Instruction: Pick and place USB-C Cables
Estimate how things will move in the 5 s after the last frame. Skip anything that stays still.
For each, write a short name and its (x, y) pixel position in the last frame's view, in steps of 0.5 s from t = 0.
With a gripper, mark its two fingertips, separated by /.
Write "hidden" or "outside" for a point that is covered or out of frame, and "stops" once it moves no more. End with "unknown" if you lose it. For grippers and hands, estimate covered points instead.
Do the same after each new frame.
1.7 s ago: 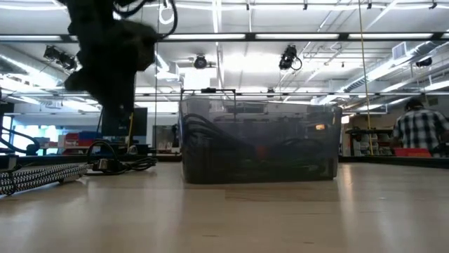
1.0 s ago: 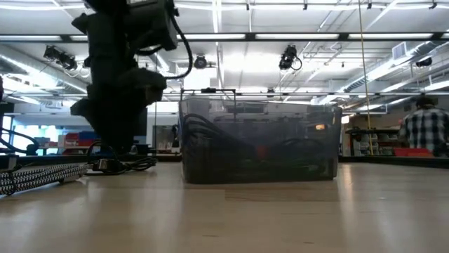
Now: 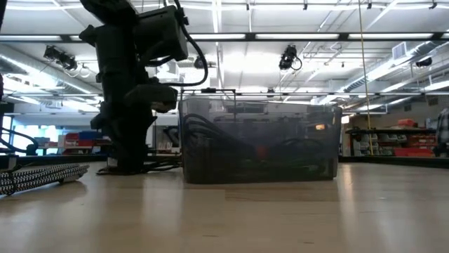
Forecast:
black bundled USB cable: (138, 165) (160, 102) (182, 65) (205, 66) (225, 74) (232, 106) (236, 115) (236, 117) (235, 129) (235, 134) (235, 136)
robot's left gripper: (132, 175)/(133, 175) (144, 102)/(145, 102) (184, 51)/(184, 51) (195, 68)/(195, 67) (217, 75)/(217, 74) (228, 103)/(228, 103) (230, 115)/(230, 115) (228, 118)/(229, 118) (229, 132)/(229, 132) (235, 133)/(237, 132) (245, 92)/(248, 87)

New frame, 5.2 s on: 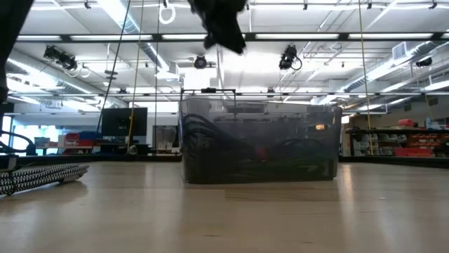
robot's left gripper: (242, 53)/(244, 47) (208, 12)/(211, 7) (194, 11)/(197, 6) (193, 10)/(196, 6) (190, 12)/(193, 8) (189, 11)/(192, 6) (186, 5)/(189, 1) stops
robot's right gripper: outside outside (267, 46)/(270, 48) (261, 71)/(265, 73) (273, 79)/(276, 81) (277, 105)/(281, 106) (252, 117)/(256, 120) (245, 117)/(246, 121) (244, 115)/(246, 122) (254, 134)/(257, 135) (261, 149)/(264, 151)

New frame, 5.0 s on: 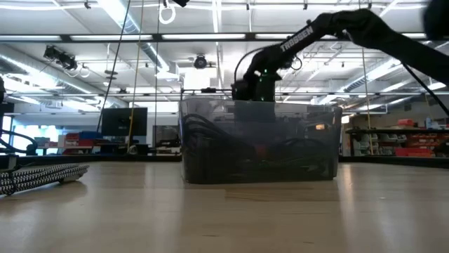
robot's right gripper: (259, 146)/(262, 148) (267, 155)/(269, 158) (243, 131)/(244, 134) (252, 136)/(254, 138) (259, 142)/(260, 145) (263, 146)/(264, 146) (257, 146)/(259, 146) (252, 146)/(257, 146) (264, 159)/(268, 159) (259, 150)/(261, 148) (258, 151)/(260, 151)

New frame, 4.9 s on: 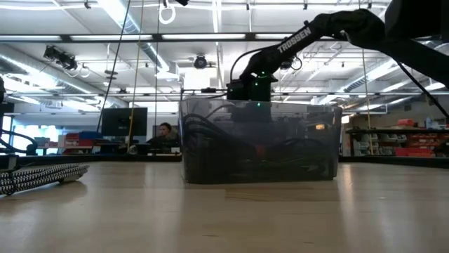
black bundled USB cable: (236, 143) (236, 143) (236, 143) (236, 143) (241, 134) (248, 91) (256, 36) (272, 4) (271, 37) (267, 63) (261, 88)
translucent grey plastic bin: (260, 141) (260, 141) (260, 141) (260, 141) (260, 141) (260, 141) (260, 141) (260, 141) (260, 141) (249, 141) (236, 141)
robot's right gripper: (258, 151)/(260, 151) (257, 153)/(260, 153) (262, 164)/(264, 163) (262, 164)/(263, 164) (256, 144)/(257, 144) (255, 92)/(255, 92) (265, 35)/(265, 36) (275, 3)/(274, 5) (297, 40)/(296, 42) (309, 100)/(309, 101) (278, 104)/(278, 106)

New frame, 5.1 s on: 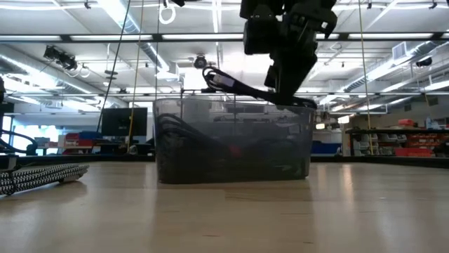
black bundled USB cable: (260, 93) (237, 48) (234, 100) (234, 141) stops
robot's left gripper: (183, 6)/(185, 1) (183, 5)/(186, 0) (183, 5)/(186, 0) (183, 5)/outside (157, 23)/(161, 18) (99, 55)/(106, 51) (66, 68)/(81, 57) (47, 110)/(59, 103) (59, 133)/(74, 123) (29, 179)/(71, 160) (10, 201)/(55, 190)
robot's right gripper: (282, 103)/(281, 105) (258, 66)/(257, 67) (259, 112)/(257, 114) (251, 94)/(245, 101) (249, 33)/(248, 36) outside outside outside outside stops

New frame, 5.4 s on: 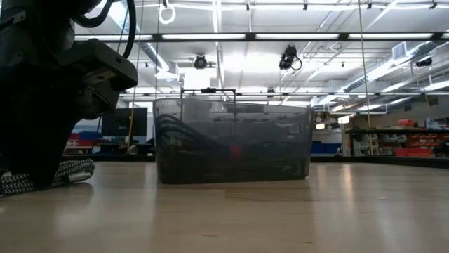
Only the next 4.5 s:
black-and-white braided cable: (38, 179) (48, 139) (78, 33) (140, 38) (189, 60) (227, 67) (225, 82) (224, 98) (225, 114) (226, 130)
robot's left gripper: (30, 198)/(42, 196) (50, 152)/(53, 151) (119, 31)/(121, 30) (166, 41)/(167, 40) (204, 56)/(205, 55) (250, 65)/(251, 64) (241, 73)/(242, 72) (241, 110)/(242, 109) (246, 109)/(256, 103) (222, 38)/(226, 37)

